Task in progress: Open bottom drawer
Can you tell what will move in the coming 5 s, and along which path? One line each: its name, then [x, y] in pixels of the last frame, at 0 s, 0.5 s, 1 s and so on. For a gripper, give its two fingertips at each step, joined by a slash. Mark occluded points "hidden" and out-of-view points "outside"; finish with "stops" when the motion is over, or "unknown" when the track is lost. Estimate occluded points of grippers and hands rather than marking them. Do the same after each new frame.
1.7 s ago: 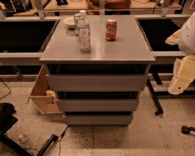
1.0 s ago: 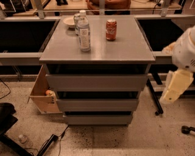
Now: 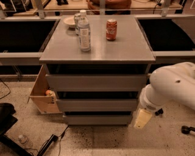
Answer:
robot gripper with yellow fingers: [143, 90]/[136, 127] [140, 94]/[134, 127] [137, 101]/[132, 131] [132, 109]/[129, 137] [128, 117]/[127, 144] [123, 118]/[124, 145] [118, 119]/[120, 145] [114, 120]/[117, 145] [110, 118]/[114, 142] [110, 115]/[112, 137] [110, 114]/[111, 133]

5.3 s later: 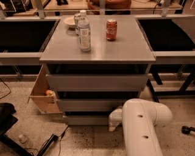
gray drawer: [98, 119] [98, 121] [98, 121] [98, 122] [98, 123] [98, 124] stops
robot gripper with yellow fingers: [110, 115]/[110, 130] [111, 117]/[111, 127] [113, 119]/[112, 126] [115, 120]/[115, 126] [117, 122]/[118, 128] [120, 124]/[121, 131] [126, 126]/[127, 137] [124, 125]/[125, 140] [122, 124]/[124, 143] [121, 123]/[123, 146] [121, 124]/[123, 146]

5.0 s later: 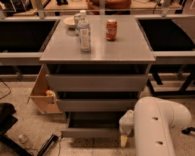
gray drawer: [98, 125] [98, 126] [98, 126] [98, 131] [98, 133] [98, 133] [98, 133] [98, 134] [98, 134] stops
robot gripper with yellow fingers: [121, 124]/[123, 146] [121, 125]/[122, 146] [121, 129]/[122, 148] [124, 136]/[124, 147] [126, 140]/[127, 149] [127, 140]/[128, 150] [127, 140]/[128, 150] [130, 143]/[132, 152] [131, 145]/[132, 154] [131, 146]/[133, 155] [132, 147]/[133, 155]

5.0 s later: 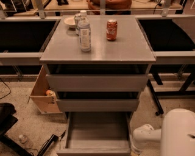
gray drawer: [98, 136] [98, 136] [98, 136] [98, 137] [98, 137] [98, 137] [98, 137] [98, 138] [98, 138] [98, 139] [98, 140]
robot gripper with yellow fingers: [132, 147]/[133, 155] [132, 148]/[134, 155] [132, 149]/[134, 155] [133, 150]/[134, 155] [133, 150]/[134, 155] [133, 150]/[135, 155] [133, 151]/[135, 155] [133, 152]/[134, 155] [133, 153]/[134, 155] [135, 155]/[136, 155] [136, 155]/[137, 155]

